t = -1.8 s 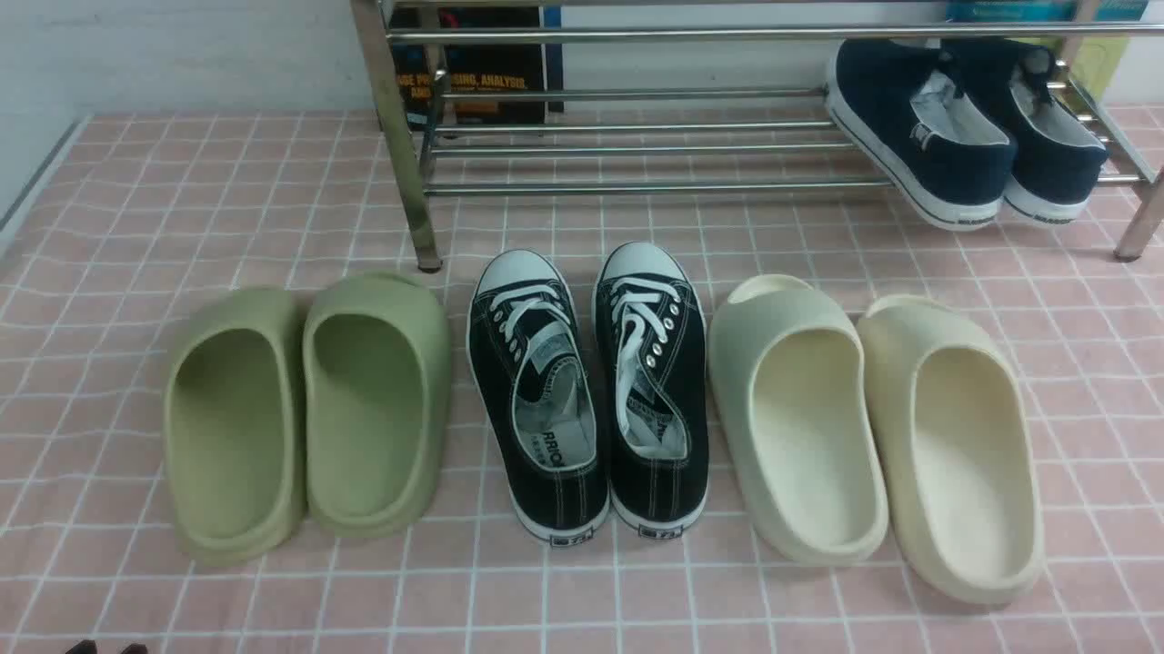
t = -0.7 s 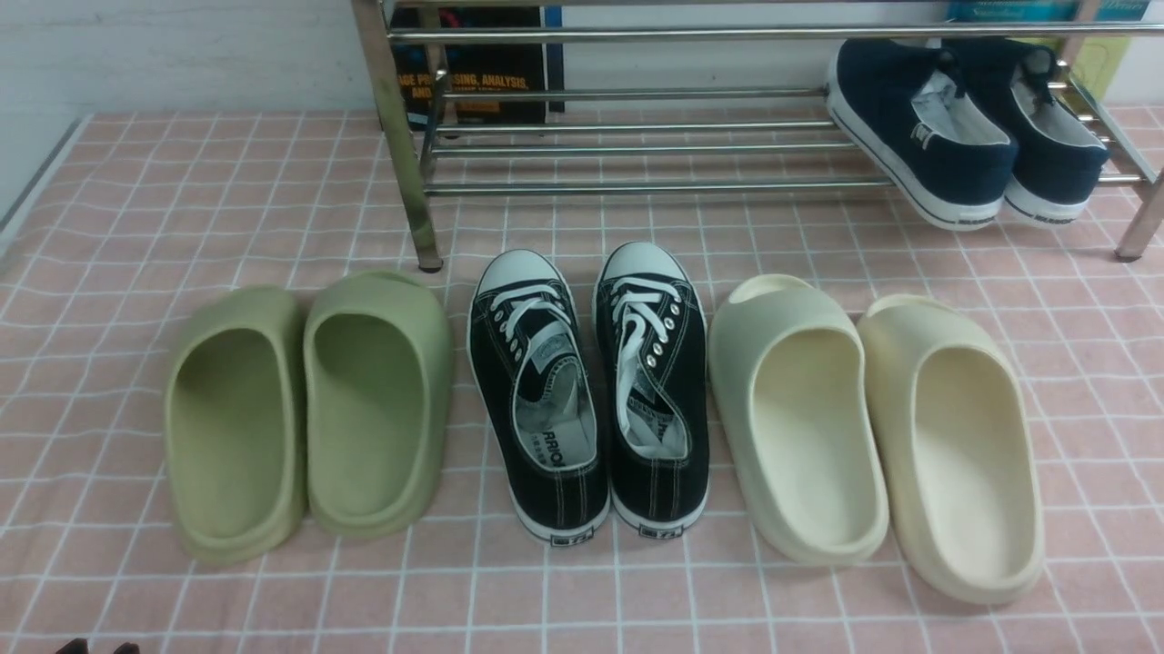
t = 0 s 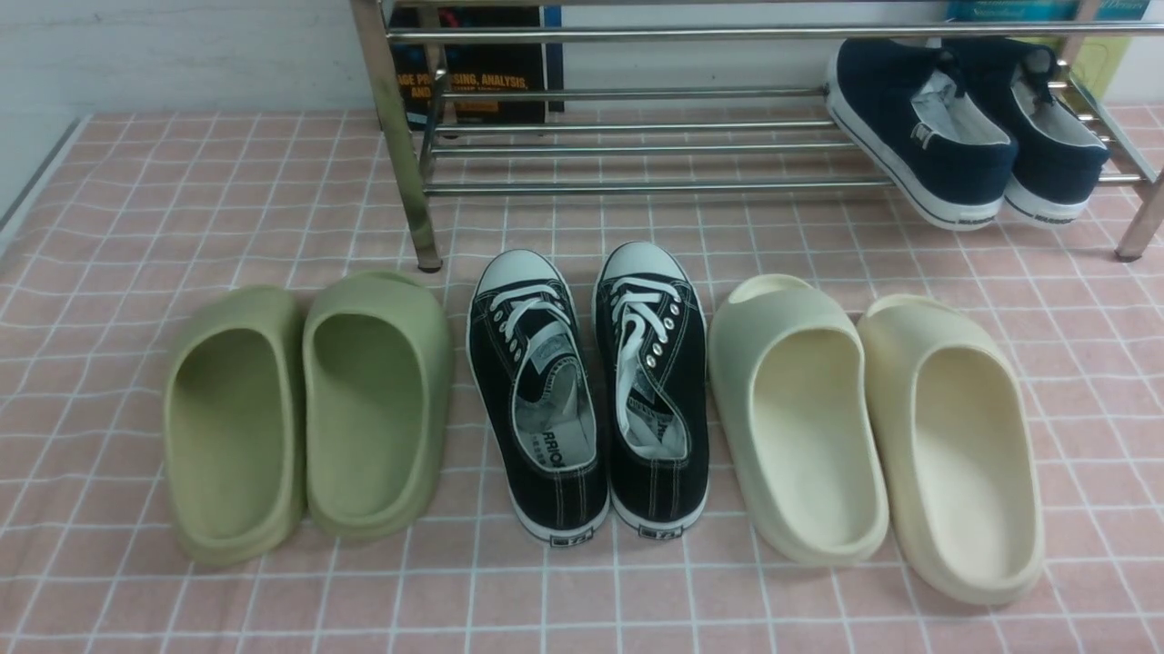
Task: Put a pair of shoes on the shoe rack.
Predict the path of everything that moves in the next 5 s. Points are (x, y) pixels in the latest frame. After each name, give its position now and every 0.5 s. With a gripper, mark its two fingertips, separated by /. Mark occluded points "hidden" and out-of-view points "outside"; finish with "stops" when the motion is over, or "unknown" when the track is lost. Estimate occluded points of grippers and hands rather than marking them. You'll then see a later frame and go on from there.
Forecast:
black canvas sneaker: (538, 396) (538, 396) (538, 396) (538, 396) (540, 375) (549, 268) (563, 198) (547, 158) (542, 151) stops
robot's left gripper: outside outside (280, 389)/(280, 389) (503, 363)/(521, 368) (528, 402)/(575, 409) (522, 284)/(525, 284) (554, 177)/(556, 177) (533, 138)/(536, 137) (514, 122)/(562, 118) (579, 244)/(579, 244) (598, 191)/(598, 191)

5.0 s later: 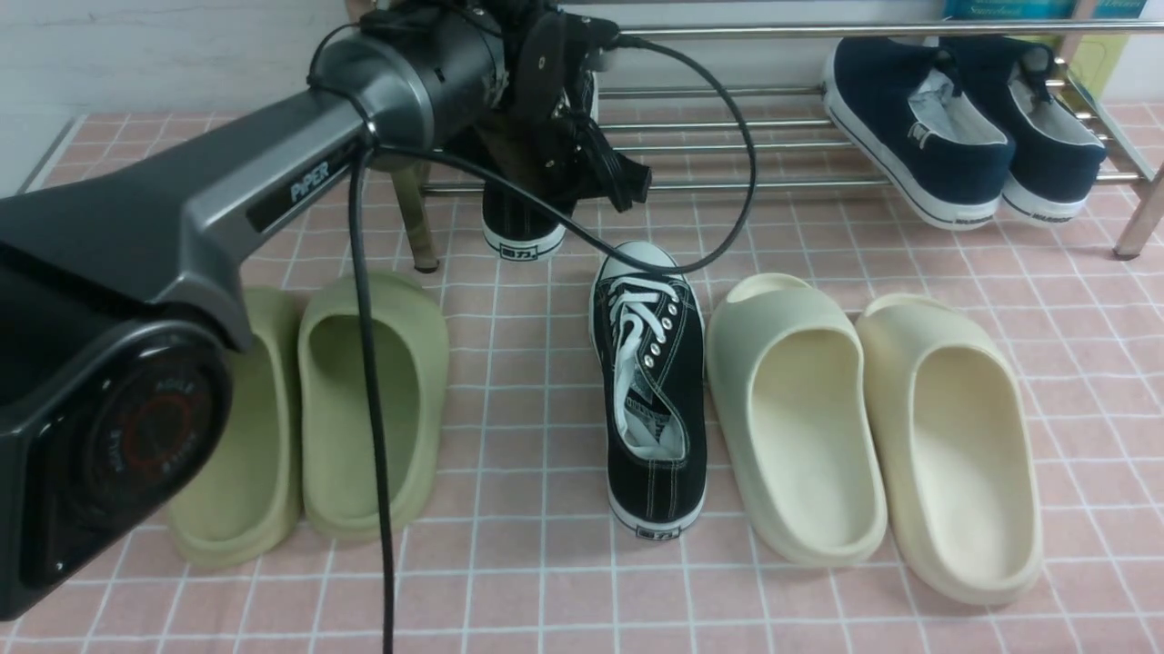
black canvas sneaker: (651, 389) (651, 389) (651, 389) (651, 389) (651, 389) (651, 389) (651, 389) (651, 389) (654, 348) (653, 262) (650, 166)
robot's left gripper: (598, 191)/(598, 191) (567, 286)/(568, 287) (587, 203)/(589, 203) (538, 241)/(540, 242) (574, 193)/(577, 194) (579, 160)/(582, 161) (615, 384)/(627, 386) (621, 361)/(682, 389) (638, 370)/(642, 371) (700, 198)/(704, 199) (666, 145)/(669, 145)

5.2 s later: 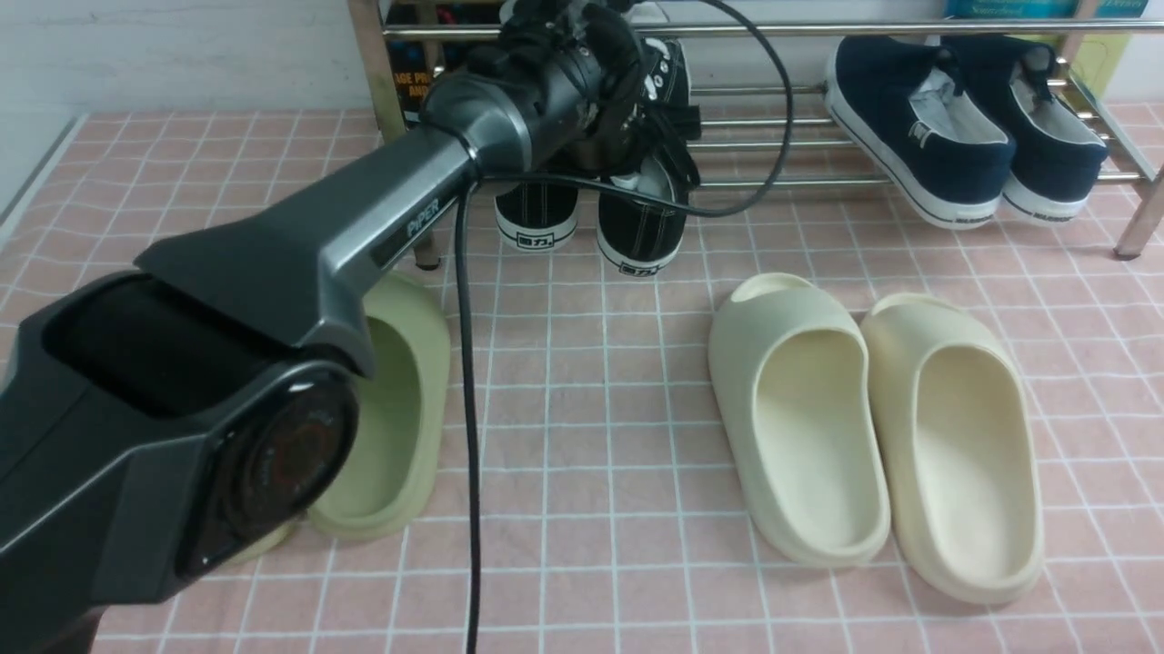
black canvas sneaker: (642, 142) (642, 153) (648, 178) (648, 178) (648, 176) (649, 161) (650, 146) stops
robot's left gripper: (641, 144)/(644, 144) (644, 123)/(665, 121) (632, 76)/(670, 77) (686, 279)/(686, 279) (669, 323)/(669, 323) (679, 252)/(680, 253) (695, 210)/(696, 211) (676, 198)/(678, 198) (678, 99)/(681, 100) outside (272, 280)/(277, 282)

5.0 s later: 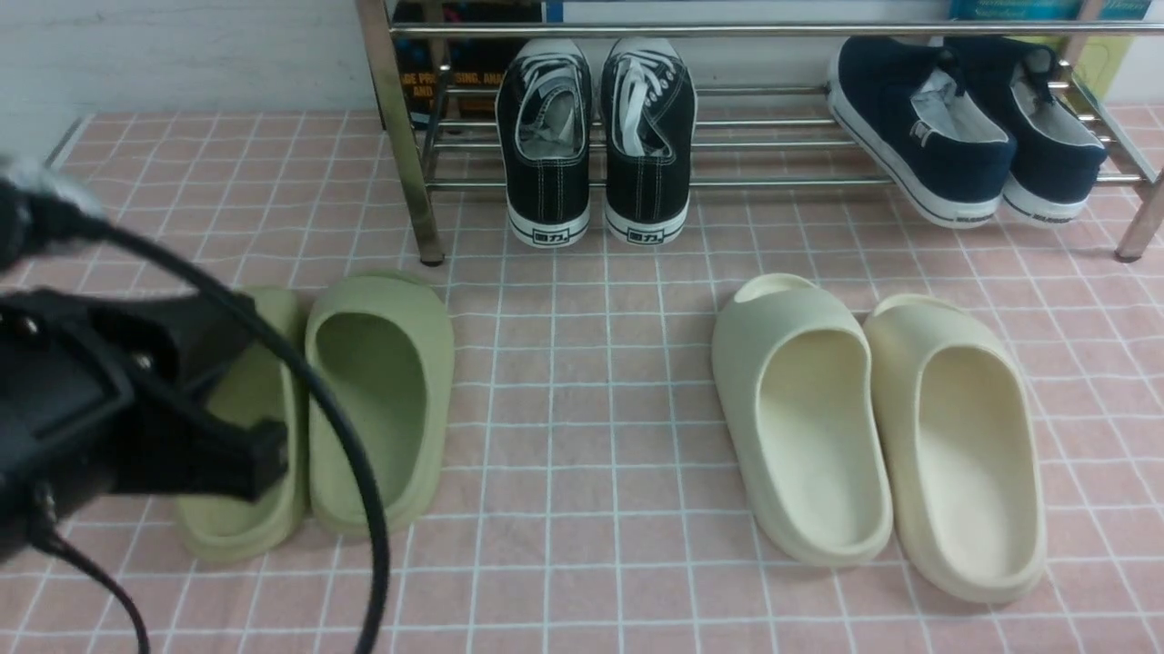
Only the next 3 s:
robot's left gripper: (272, 280)/(277, 282) (360, 450)/(363, 453) (103, 474)/(108, 475) (117, 638)/(121, 639) (130, 647)/(137, 649) stops

